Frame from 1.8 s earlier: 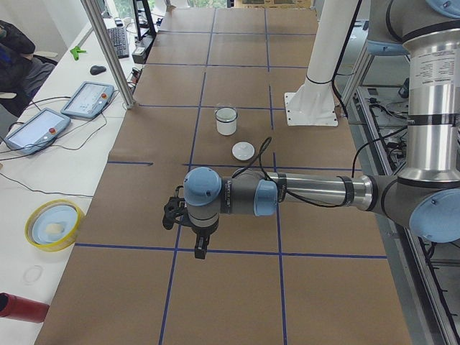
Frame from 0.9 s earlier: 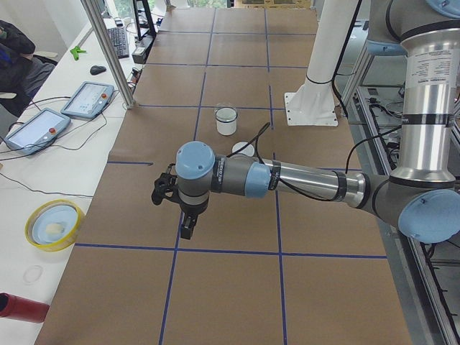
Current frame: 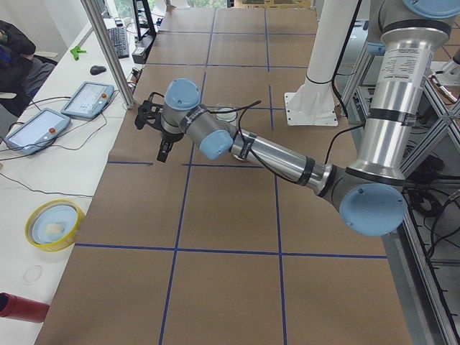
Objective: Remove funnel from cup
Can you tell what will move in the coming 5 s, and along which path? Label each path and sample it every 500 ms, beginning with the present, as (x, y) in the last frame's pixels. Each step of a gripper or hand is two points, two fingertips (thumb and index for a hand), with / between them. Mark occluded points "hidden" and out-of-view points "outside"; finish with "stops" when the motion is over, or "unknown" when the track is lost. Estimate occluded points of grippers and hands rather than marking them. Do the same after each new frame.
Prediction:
clear glass funnel: (226, 113) (226, 113) (226, 113) (226, 113) (226, 113) (226, 113) (226, 103) (222, 97) (200, 112) (177, 128) (156, 142)
robot's left gripper: (162, 159)/(171, 138) (182, 122)/(183, 103) (204, 102)/(202, 87) (218, 104)/(214, 92) (222, 109)/(218, 97) (224, 110)/(221, 101) (225, 105)/(225, 105) (221, 84)/(220, 84) (184, 79)/(183, 78) (146, 108)/(146, 107) (151, 130)/(150, 130)

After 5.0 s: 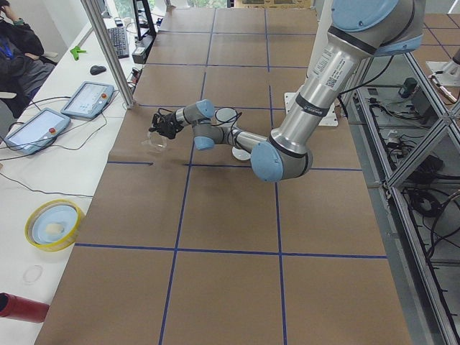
human hand on the right: (4, 11)/(1, 7) (12, 12)/(9, 8) (20, 13)/(17, 9) (34, 31)/(31, 30) (50, 55)/(47, 57) (51, 55)/(48, 58) (51, 56)/(49, 59) (52, 57)/(50, 60) outside outside (54, 45)/(56, 43)
robot's left gripper: (150, 130)/(150, 129) (156, 136)/(155, 134) (160, 132)/(154, 120) (180, 130)/(176, 112) (211, 134)/(210, 118) (238, 144)/(236, 130) (246, 151)/(244, 138) (244, 152)/(242, 139) stops

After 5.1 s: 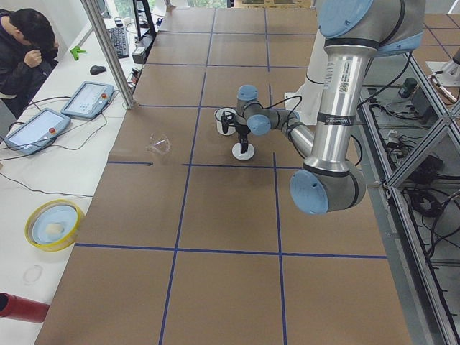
white round lid: (243, 151) (243, 151) (243, 151) (243, 150) (243, 147) (240, 131) (236, 109) (230, 104) (225, 109) stops
human hand on the left: (36, 51)/(40, 52) (41, 60)/(45, 61) (39, 57)/(43, 58) (35, 50)/(39, 52) (34, 47)/(36, 49) (33, 47)/(36, 49) (33, 47)/(37, 49) (35, 48)/(39, 50) (37, 49)/(41, 51) stops
human hand on the right: (54, 45)/(56, 43) (53, 49)/(52, 50) (53, 53)/(51, 55) (54, 56)/(52, 58) stops
robot's left gripper: (243, 153)/(241, 140) (243, 154)/(241, 142) (245, 153)/(243, 141) (245, 151)/(244, 144) (245, 147)/(244, 141) (242, 135)/(241, 130) (238, 105)/(237, 100) (231, 102)/(230, 98) (225, 107)/(223, 103) stops

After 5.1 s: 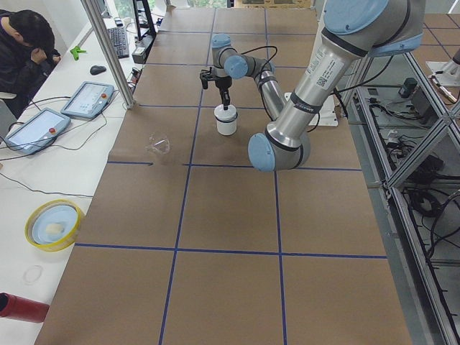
human hand on the left: (39, 49)/(42, 50) (38, 48)/(41, 49) (38, 48)/(41, 49) (39, 48)/(42, 50) (39, 49)/(42, 50) (38, 48)/(42, 50) (38, 48)/(41, 50) (38, 52)/(42, 54) (42, 61)/(47, 63) (46, 69)/(51, 71) (47, 72)/(52, 74)
robot's left gripper: (226, 110)/(225, 106) (227, 111)/(226, 106) (227, 110)/(225, 106) (227, 112)/(226, 107) (228, 114)/(226, 109) (228, 114)/(226, 105) (221, 110)/(220, 96) (185, 138)/(193, 123) (177, 216)/(187, 194) (205, 252)/(210, 225) (208, 256)/(212, 229)

